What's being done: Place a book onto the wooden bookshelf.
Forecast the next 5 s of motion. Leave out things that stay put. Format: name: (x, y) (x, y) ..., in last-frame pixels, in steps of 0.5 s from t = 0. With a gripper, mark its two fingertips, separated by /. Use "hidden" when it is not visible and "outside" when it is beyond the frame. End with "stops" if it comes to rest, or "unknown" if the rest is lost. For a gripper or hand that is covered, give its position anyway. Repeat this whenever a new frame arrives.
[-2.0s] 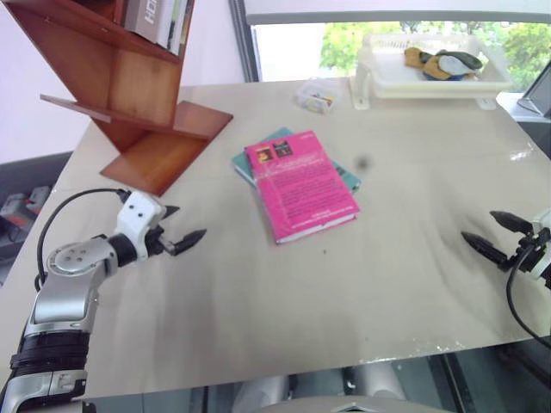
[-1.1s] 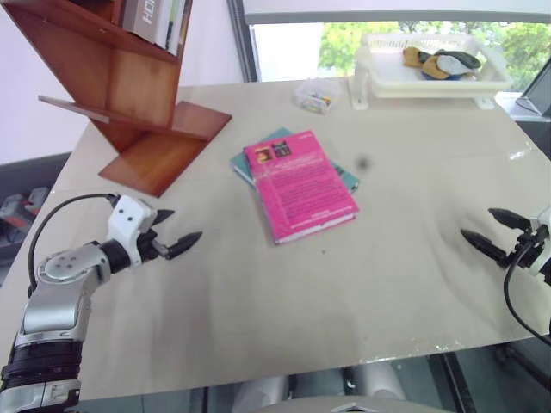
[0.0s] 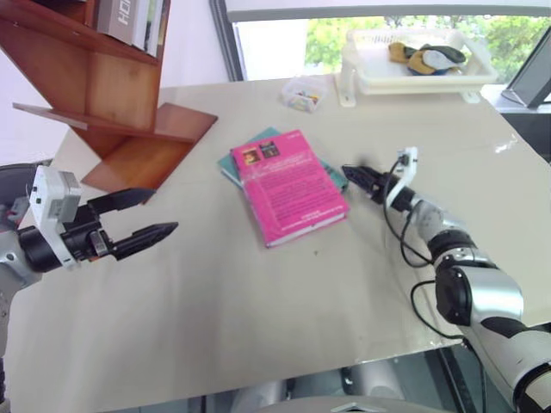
pink book: (288, 187) (275, 192) (255, 199) (247, 200) (244, 200) (238, 204) (237, 205) (243, 202) (251, 198) (257, 194) (256, 189)
teal book: (282, 173) (274, 176) (267, 181) (262, 184) (260, 184) (260, 184) (260, 184) (263, 183) (270, 181) (276, 179) (279, 176)
left gripper: (178, 224)/(157, 191) (167, 226)/(139, 194) (164, 223)/(137, 192) (169, 231)/(143, 201) (171, 239)/(146, 211) (170, 244)/(143, 216) (171, 234)/(144, 213) (196, 219)/(183, 218) (221, 211)/(212, 218) (236, 200)/(228, 210) (242, 195)/(234, 205)
right gripper: (345, 175)/(342, 167) (319, 184)/(328, 178) (314, 203)/(315, 192) (296, 196)/(304, 181) (276, 174)/(294, 158) (257, 186)/(276, 167) (281, 172)/(298, 153) (361, 211)/(363, 172) (409, 257)/(404, 204) (417, 253)/(414, 198) (422, 253)/(420, 199)

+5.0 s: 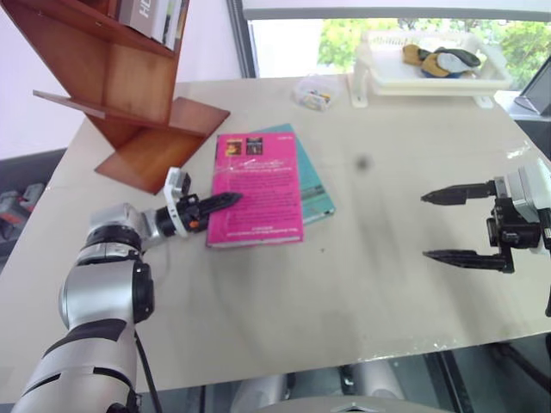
pink book: (256, 189) (245, 200) (260, 226) (263, 236) (265, 238) (267, 240) (270, 237) (263, 225) (261, 145) (231, 46) (183, 62)
teal book: (279, 176) (277, 193) (286, 213) (290, 221) (290, 220) (294, 219) (307, 217) stops
left gripper: (242, 195)/(234, 205) (228, 209)/(224, 215) (237, 229)/(232, 235) (241, 236)/(235, 243) (244, 244)/(239, 249) (244, 244)/(239, 250) (244, 236)/(238, 242) (238, 226)/(232, 232) (232, 159)/(226, 162) (201, 70)/(190, 46) (150, 84)/(149, 59)
right gripper: (422, 253)/(420, 199) (430, 243)/(432, 190) (429, 243)/(432, 191) (429, 244)/(432, 194) (429, 247)/(433, 196) (430, 247)/(434, 196) (431, 246)/(435, 196) (430, 245)/(435, 195) (458, 215)/(454, 168) (489, 181)/(478, 141) (493, 174)/(482, 136)

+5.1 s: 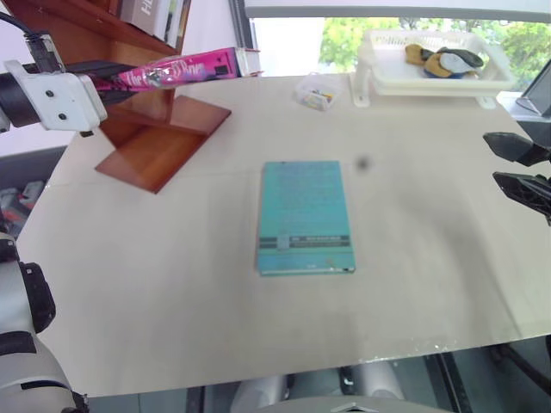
pink book: (172, 71) (231, 53) (252, 157) (293, 217) (289, 224) (288, 226) (288, 226) (288, 226) (280, 216) (272, 142) (239, 94)
left gripper: (139, 92)/(141, 68) (198, 86)/(179, 71) (236, 163)/(232, 172) (274, 216)/(269, 225) (268, 239)/(260, 256) (264, 253)/(256, 268) (262, 248)/(254, 262) (258, 239)/(252, 250) (251, 233)/(247, 239) (235, 180)/(230, 176) (194, 125)/(189, 115)
right gripper: (492, 175)/(482, 137) (491, 176)/(482, 137) (491, 180)/(484, 143) (492, 177)/(485, 139) (493, 179)/(487, 141) (495, 180)/(490, 142) (498, 180)/(492, 142) (500, 182)/(495, 144) (500, 182)/(495, 144) (502, 177)/(497, 139) (509, 170)/(497, 133)

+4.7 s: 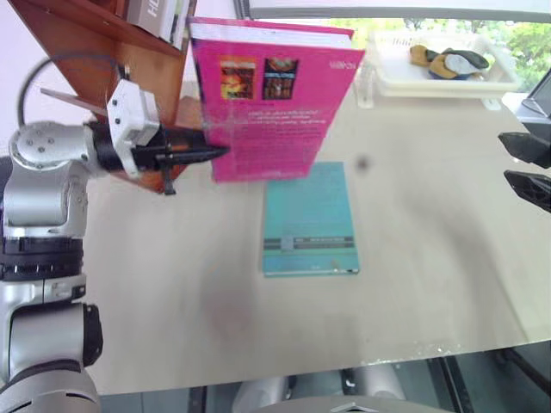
pink book: (271, 100) (217, 90) (164, 81) (143, 87) (130, 93) (122, 102) (126, 97) (127, 90) (109, 88) (99, 90) (102, 94)
left gripper: (230, 150)/(224, 139) (171, 109)/(166, 99) (112, 69)/(108, 58) (92, 78)/(88, 67) (80, 75)/(76, 63) (62, 88)/(59, 73) (55, 103)/(50, 89) (59, 108)/(51, 93) (45, 91)/(38, 75) (37, 94)/(29, 77) (25, 88)/(18, 75)
right gripper: (504, 173)/(498, 136) (513, 168)/(496, 130) (522, 163)/(495, 125) (518, 163)/(492, 125) (519, 168)/(497, 130) (520, 168)/(499, 129) (516, 165)/(497, 127) (513, 166)/(495, 128) (510, 169)/(493, 130) stops

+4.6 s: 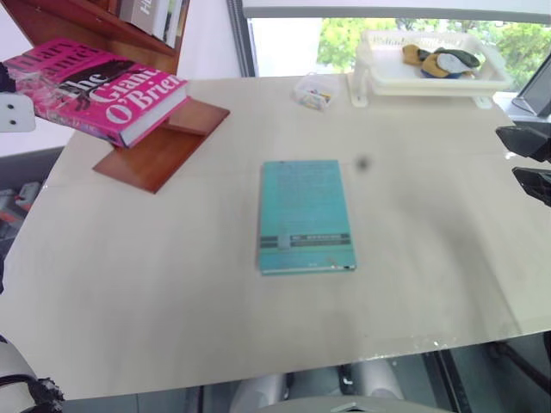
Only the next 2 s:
pink book: (97, 90) (103, 95) (108, 99) (99, 104) (104, 105)
left gripper: (36, 96)/(28, 79) (23, 86)/(16, 74) (9, 75)/(5, 69) (77, 173)/(65, 161) (139, 255)/(118, 237)
right gripper: (511, 169)/(495, 130) (514, 172)/(497, 132) (516, 174)/(499, 134) (507, 195)/(496, 157) (496, 221)/(492, 184)

